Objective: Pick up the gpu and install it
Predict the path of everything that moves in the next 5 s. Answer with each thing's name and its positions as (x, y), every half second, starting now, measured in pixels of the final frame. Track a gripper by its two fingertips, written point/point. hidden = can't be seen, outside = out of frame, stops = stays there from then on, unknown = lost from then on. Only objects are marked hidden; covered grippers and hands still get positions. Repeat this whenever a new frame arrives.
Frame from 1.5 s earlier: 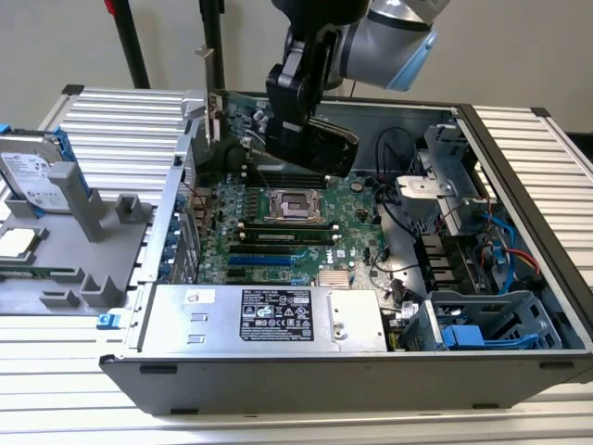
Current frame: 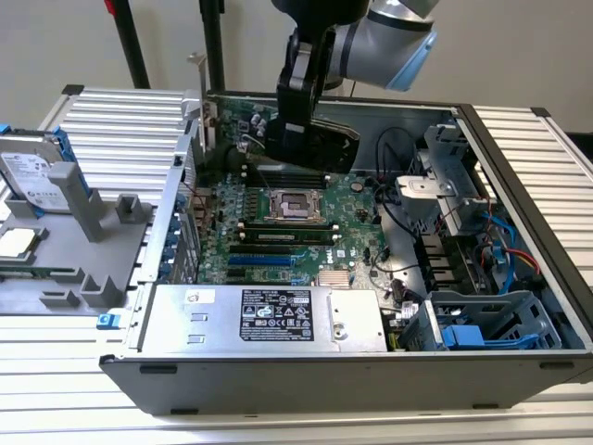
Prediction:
graphics card: (279, 135) (278, 136) (278, 137) (277, 137) (277, 138) (277, 139) (277, 139) (279, 140) (282, 143) (284, 145) (286, 147)
gripper: (295, 139)/(295, 139) (295, 139)/(295, 139) (295, 140)/(295, 140) (295, 140)/(295, 140) (295, 140)/(295, 140) (295, 140)/(295, 140) (295, 140)/(295, 140) (295, 141)/(295, 141) (299, 143)/(299, 143) (303, 147)/(303, 147) (303, 149)/(303, 149)

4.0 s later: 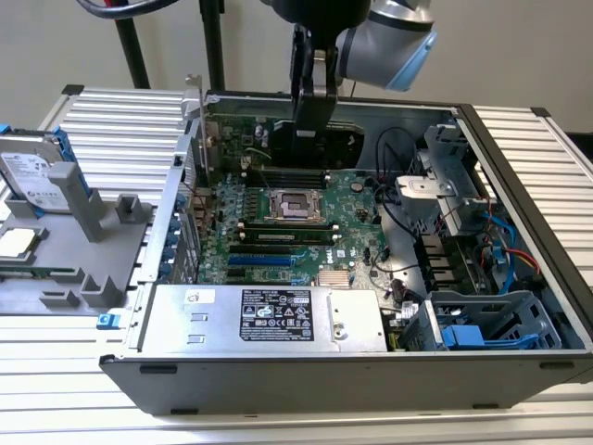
graphics card: (282, 143) (284, 145) (286, 147) (287, 149) (287, 151) (287, 153) (288, 155) (288, 157) stops
gripper: (299, 143)/(299, 143) (303, 147)/(303, 147) (303, 149)/(303, 149) (303, 149)/(303, 149) (303, 151)/(303, 151) (303, 153)/(303, 153) (304, 156)/(304, 156) (304, 158)/(304, 158) stops

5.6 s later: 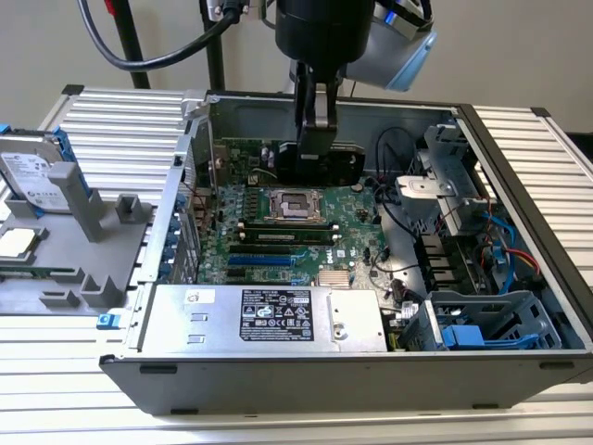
graphics card: (288, 162) (288, 163) (287, 164) (287, 166) (287, 169) (287, 172) (286, 175) (286, 177) stops
gripper: (304, 164)/(304, 164) (303, 165)/(303, 165) (303, 166)/(303, 166) (303, 167)/(303, 167) (303, 170)/(303, 170) (303, 173)/(303, 173) (302, 176)/(302, 176) (302, 179)/(302, 179) stops

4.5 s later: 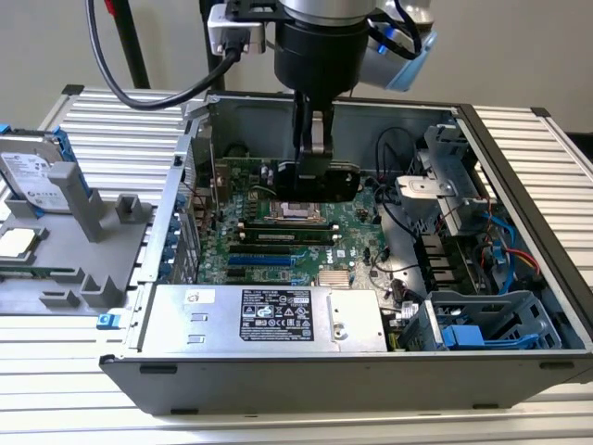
graphics card: (285, 180) (285, 181) (285, 181) (285, 183) (285, 185) (284, 187) (284, 189) stops
gripper: (301, 181)/(301, 181) (301, 182)/(301, 182) (301, 183)/(301, 183) (301, 184)/(301, 184) (301, 187)/(301, 187) (300, 189)/(300, 189) (300, 191)/(300, 191) (300, 191)/(300, 191) stops

